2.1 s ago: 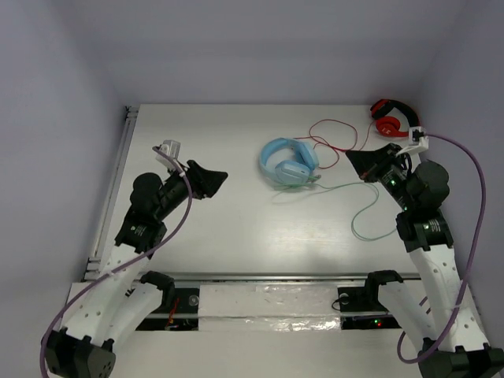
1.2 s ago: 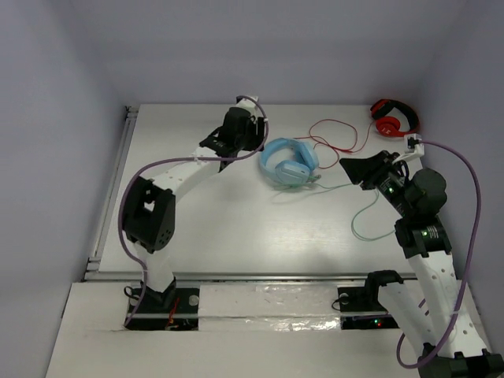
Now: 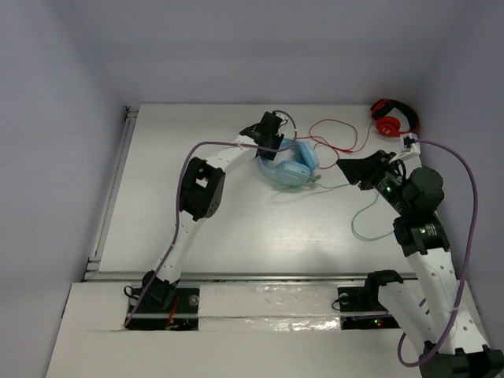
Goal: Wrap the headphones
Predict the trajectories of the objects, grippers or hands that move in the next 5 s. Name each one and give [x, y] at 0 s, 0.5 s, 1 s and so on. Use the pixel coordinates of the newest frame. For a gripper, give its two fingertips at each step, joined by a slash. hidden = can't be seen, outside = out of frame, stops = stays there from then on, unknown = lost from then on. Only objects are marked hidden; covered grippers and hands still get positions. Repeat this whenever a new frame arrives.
light blue headphones: [289, 162] [292, 165] [279, 117] [271, 106] [247, 81] [243, 73] [239, 82] [246, 109] [252, 138] [260, 175] [266, 203]
green headphone cable: [358, 202] [358, 202] [353, 196] [350, 195] [343, 191] [341, 191] [342, 197] [332, 202] [324, 213] [319, 219] [313, 221]
robot's left gripper: [264, 154]/[270, 156] [267, 150]/[267, 150] [240, 98]/[240, 98] [239, 92]/[240, 92] [215, 76]/[216, 76] [213, 68]/[214, 67] [209, 82]/[210, 82] [218, 118]/[218, 118] [217, 137]/[218, 137] [233, 184]/[234, 184] [241, 200]/[242, 201]
robot's right gripper: [338, 159]/[346, 159] [336, 159]/[337, 159] [314, 158]/[327, 157] [275, 181]/[286, 173] [281, 193]/[289, 190] [285, 200]/[293, 198] [301, 204]/[301, 204] [287, 191]/[287, 191] [268, 207]/[268, 207] [278, 205]/[278, 205] [280, 193]/[283, 191]

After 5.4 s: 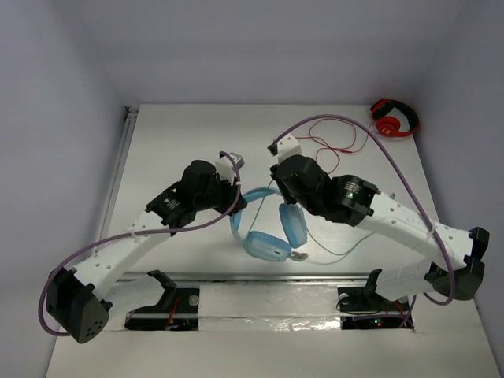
light blue headphones: [271, 226] [265, 217] [269, 202] [265, 180] [264, 164] [264, 159] [263, 155] [263, 150] [267, 145] [244, 149] [254, 176]
green headphone cable: [309, 223] [302, 215] [299, 201] [291, 183] [279, 174] [278, 172] [277, 170] [276, 173] [273, 185] [253, 190] [254, 203]
robot's left gripper: [244, 203]/[245, 203] [240, 192]/[240, 192] [241, 176]/[242, 177] [234, 153]/[235, 153] [229, 137]/[230, 138] [229, 133]/[230, 134] [227, 129]/[228, 130] [225, 124]/[226, 124] [230, 134]/[231, 134] [206, 150]/[207, 149] [216, 172]/[217, 172]
robot's right gripper: [282, 181]/[289, 177] [291, 178]/[300, 175] [283, 185]/[294, 182] [278, 200]/[288, 197] [293, 200]/[293, 200] [274, 200]/[290, 195] [267, 204]/[280, 201] [269, 216]/[269, 216] [254, 238]/[254, 238] [240, 258]/[240, 258] [232, 269]/[232, 269]

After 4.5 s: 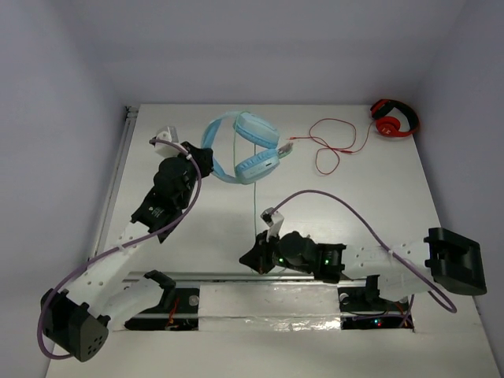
light blue headphones: [243, 148] [253, 174] [267, 210] [272, 239] [272, 239] [269, 239] [269, 236] [274, 222] [279, 212] [279, 204] [280, 205]
green headphone cable: [254, 189] [254, 201] [266, 223] [281, 239] [287, 230] [282, 225] [275, 224] [274, 212] [276, 202] [276, 196] [277, 196]
robot's left gripper: [207, 149]/[208, 149] [215, 171]/[216, 170] [227, 205]/[228, 205] [241, 217]/[242, 218] [245, 211]/[246, 211] [240, 211]/[241, 211] [240, 206]/[241, 207] [243, 190]/[244, 190] [248, 180]/[249, 181] [245, 175]/[246, 175] [247, 175]/[248, 176]
robot's right gripper: [241, 257]/[241, 257] [231, 269]/[231, 269] [257, 259]/[257, 259] [283, 233]/[283, 233] [292, 213]/[295, 210] [308, 184]/[314, 183] [299, 198]/[305, 197] [291, 206]/[296, 205] [292, 207]/[294, 207] [294, 205]/[306, 203] [286, 204]/[295, 201]

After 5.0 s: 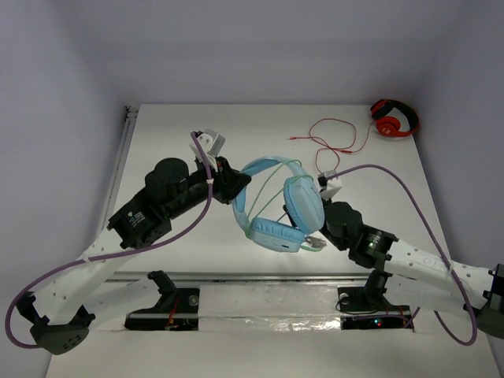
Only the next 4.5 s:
light blue headphones: [280, 206] [283, 199] [288, 176] [276, 156] [268, 168] [263, 189] [266, 207] stops
green headphone cable: [277, 196] [279, 189] [286, 172] [275, 161] [265, 172] [261, 193] [264, 215] stops
robot's left gripper: [248, 175]/[249, 176] [249, 173]/[250, 174] [249, 152]/[250, 152] [235, 150]/[236, 149] [230, 164]/[231, 163] [225, 187]/[226, 186] [232, 205]/[233, 205] [233, 204]/[239, 202] [216, 177]/[241, 172] [188, 172]/[213, 168]
robot's right gripper: [285, 203]/[295, 201] [287, 198]/[291, 197] [279, 206]/[280, 206] [274, 200]/[274, 200] [262, 209]/[263, 209] [256, 221]/[261, 224] [256, 225]/[264, 230] [280, 193]/[284, 194] [320, 187]/[333, 189] [349, 181]/[366, 190]

